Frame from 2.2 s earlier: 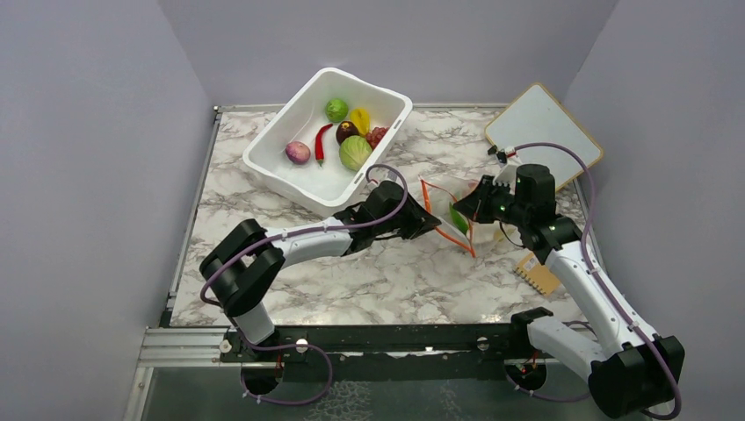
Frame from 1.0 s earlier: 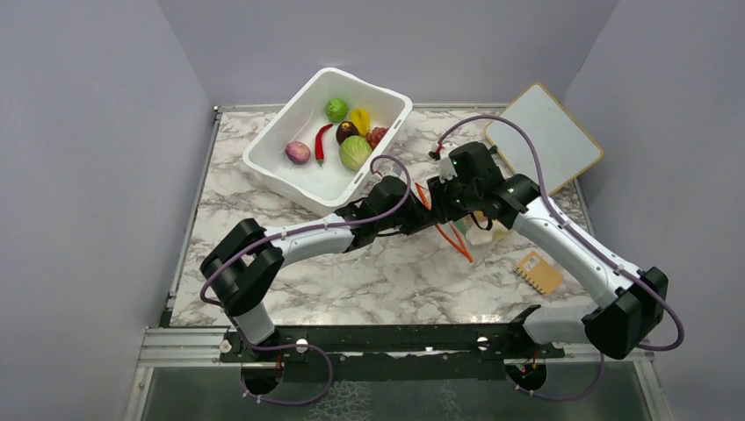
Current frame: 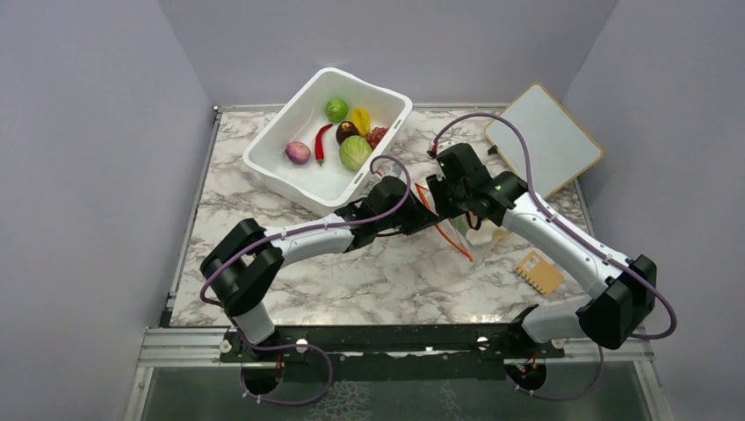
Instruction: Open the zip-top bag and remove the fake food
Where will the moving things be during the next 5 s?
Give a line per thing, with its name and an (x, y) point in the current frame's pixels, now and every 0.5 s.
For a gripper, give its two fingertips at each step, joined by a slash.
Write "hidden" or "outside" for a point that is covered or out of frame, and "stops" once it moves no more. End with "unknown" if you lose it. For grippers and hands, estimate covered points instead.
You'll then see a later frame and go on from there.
clear zip-top bag with orange seal: (462, 219) (461, 217) (458, 216) (463, 216) (462, 216) (461, 216) (460, 216) (460, 217) (456, 219) (445, 226) (436, 228)
white plastic bin: (327, 142) (327, 142) (327, 142) (327, 142) (324, 151) (320, 161) (318, 166) stops
orange fake fruit: hidden hidden (466, 216) hidden hidden hidden (468, 217) hidden hidden (454, 219) (443, 216)
fake watermelon slice: (461, 219) (458, 216) (451, 214) (454, 215) (453, 215) (452, 215) (452, 215) (452, 216) (449, 217) (439, 215) (433, 217)
yellow fake banana: (496, 229) (494, 229) (490, 230) (491, 230) (491, 231) (490, 231) (490, 232) (489, 233) (482, 234) (468, 236) (465, 235)
white fake garlic: (480, 235) (477, 235) (470, 237) (475, 235) (474, 235) (473, 235) (473, 235) (473, 235) (467, 237) (452, 243) (446, 245)
small green fake lime: (336, 109) (336, 109) (336, 109) (336, 109) (333, 118) (330, 127) stops
purple fake onion: (298, 152) (298, 152) (298, 152) (298, 152) (294, 162) (289, 171) (286, 177) stops
red fake chili pepper: (321, 142) (321, 142) (321, 142) hidden hidden hidden (311, 164) stops
pale green fake cabbage: (355, 152) (355, 152) (355, 152) (355, 152) (352, 162) (349, 172) (347, 178) hidden (347, 178) stops
robot's left gripper: (439, 218)/(439, 218) (431, 222)/(431, 222) (404, 239)/(415, 236) (358, 173)/(388, 172) (338, 180)/(367, 181) (335, 217)/(363, 215) (336, 189)/(365, 189) (425, 208)/(439, 208) (433, 215)/(442, 211) (406, 226)/(419, 222) (403, 229)/(422, 225)
robot's right gripper: (438, 209)/(448, 204) (452, 203)/(453, 202) (457, 195)/(458, 195) (461, 198)/(462, 197) (456, 198)/(458, 198) (453, 200)/(454, 200) (448, 202)/(450, 201) (449, 198)/(450, 198) (445, 197)/(447, 197) (440, 195)/(446, 196) (473, 211)/(482, 213)

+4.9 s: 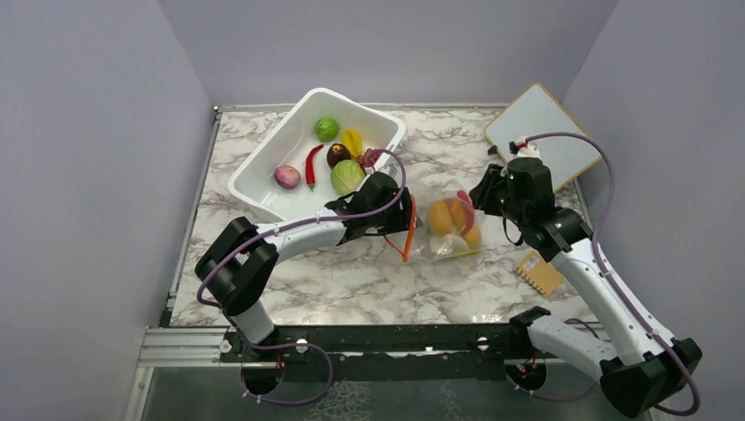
orange fake fruit: (443, 216) (442, 216) (429, 221) (411, 229) (411, 230) (408, 231) (407, 231) hidden hidden (408, 240) (406, 239)
robot's left gripper: (404, 227)/(421, 224) (396, 233)/(418, 227) (403, 229)/(424, 222) (397, 234)/(419, 227) (401, 232)/(422, 226) (400, 236)/(421, 229) (405, 234)/(422, 228) (409, 234)/(424, 230) (409, 236)/(424, 234) (399, 239)/(421, 239) (402, 240)/(420, 240)
robot's right gripper: (472, 192)/(482, 194) (462, 219)/(470, 221) (443, 225)/(446, 226) (449, 201)/(457, 202) (457, 210)/(476, 217) (463, 217)/(489, 227) (459, 223)/(483, 233) (456, 227)/(485, 240) (457, 236)/(489, 245) (463, 236)/(495, 246) (457, 234)/(488, 242)

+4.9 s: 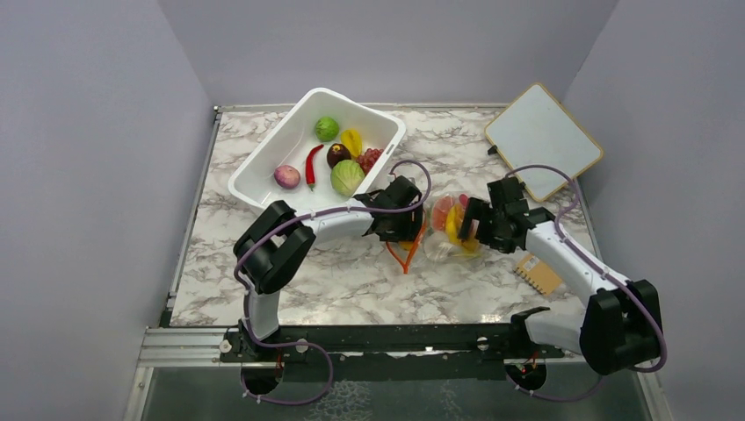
orange fake fruit: (406, 238) (403, 241) (402, 242) (402, 242) (402, 242) (403, 241) (403, 241) (404, 238) (392, 206) (343, 185) (320, 173)
robot's left gripper: (401, 240)/(421, 240) (397, 243)/(414, 244) (399, 242)/(416, 242) (399, 242)/(416, 242) (398, 242)/(416, 242) (399, 242)/(416, 242) (398, 242)/(415, 242) (399, 240)/(416, 239) (396, 228)/(414, 230) (326, 179)/(345, 176) (315, 174)/(331, 169)
robot's right gripper: (460, 235)/(491, 245) (441, 218)/(460, 221) (424, 227)/(435, 231) (417, 226)/(427, 230) (421, 223)/(425, 224) (422, 224)/(424, 225) (416, 224)/(420, 225) (426, 221)/(428, 221) (432, 223)/(433, 223) stops

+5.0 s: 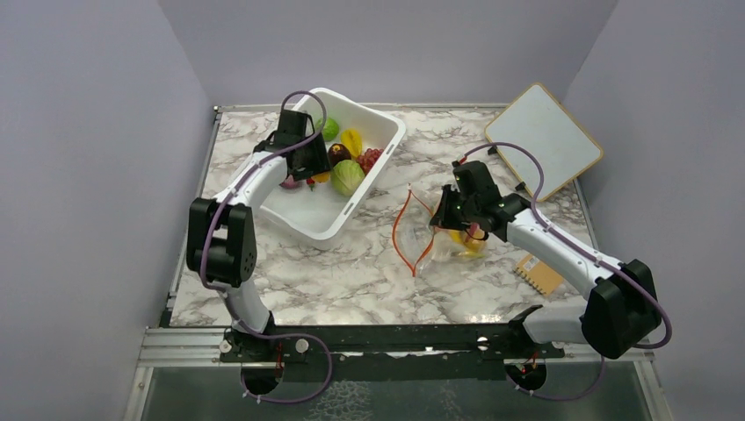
white fake garlic: (443, 247) (443, 247) (443, 247) (443, 247) (444, 247) (445, 248) (444, 250) (443, 251) (440, 254) (437, 257) (435, 259)
robot's left gripper: (315, 175)/(331, 169) (312, 174)/(334, 167) (309, 172)/(336, 163) (348, 188)/(371, 187) (388, 217)/(409, 221) (410, 231)/(424, 232) (415, 242)/(426, 242) (415, 244)/(427, 244) (414, 250)/(427, 249) (412, 253)/(427, 253) (409, 255)/(427, 255)
robot's right gripper: (432, 222)/(433, 222) (432, 222)/(432, 222) (431, 223)/(432, 223) (430, 222)/(431, 223) (429, 220)/(430, 220) (430, 219)/(431, 220) (427, 220)/(429, 221) (445, 208)/(457, 211) (462, 245)/(470, 247) (453, 251)/(459, 253) (455, 244)/(461, 245)

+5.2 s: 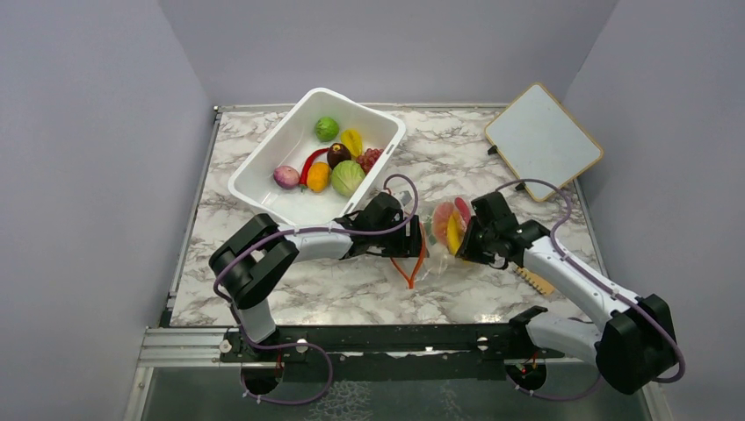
robot's left gripper: (410, 255)/(428, 255) (410, 257)/(430, 256) (409, 258)/(429, 258) (409, 259)/(429, 257) (409, 259)/(428, 258) (413, 263)/(432, 263) (414, 258)/(432, 261) (411, 258)/(424, 260) (414, 260)/(417, 261) (415, 254)/(415, 254) (406, 252)/(406, 252)
robot's right gripper: (458, 254)/(464, 256) (451, 259)/(457, 262) (449, 254)/(454, 256) (442, 257)/(447, 259) (448, 256)/(453, 259) (444, 270)/(449, 273) (446, 265)/(451, 268) (450, 259)/(455, 262) (445, 263)/(450, 266) (443, 251)/(449, 254) (438, 249)/(444, 252)

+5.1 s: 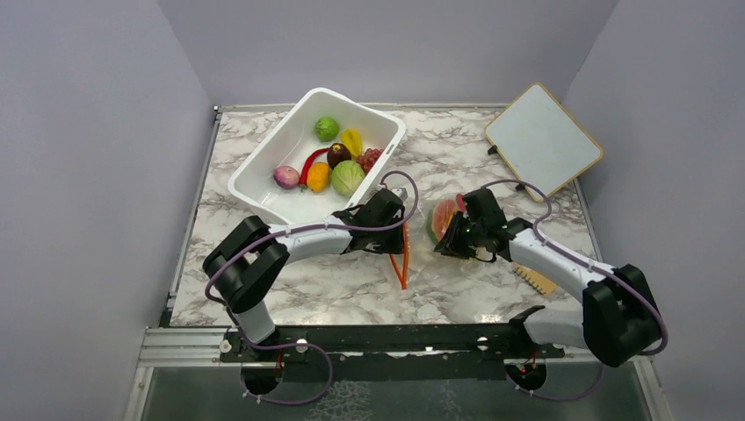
robot's left gripper: (405, 251)/(406, 251) (396, 254)/(412, 255) (403, 259)/(412, 259) (408, 265)/(410, 265) (408, 257)/(408, 257) (402, 257)/(402, 257) (398, 259)/(408, 259) (399, 262)/(400, 262) (401, 252)/(401, 252) stops
robot's right gripper: (436, 249)/(442, 252) (433, 256)/(438, 259) (431, 258)/(436, 260) (430, 262)/(435, 264) (430, 256)/(436, 259) (424, 260)/(429, 263) (420, 261)/(425, 264) (419, 261)/(424, 264) (416, 244)/(427, 248) (401, 238)/(411, 240) (397, 243)/(403, 245)

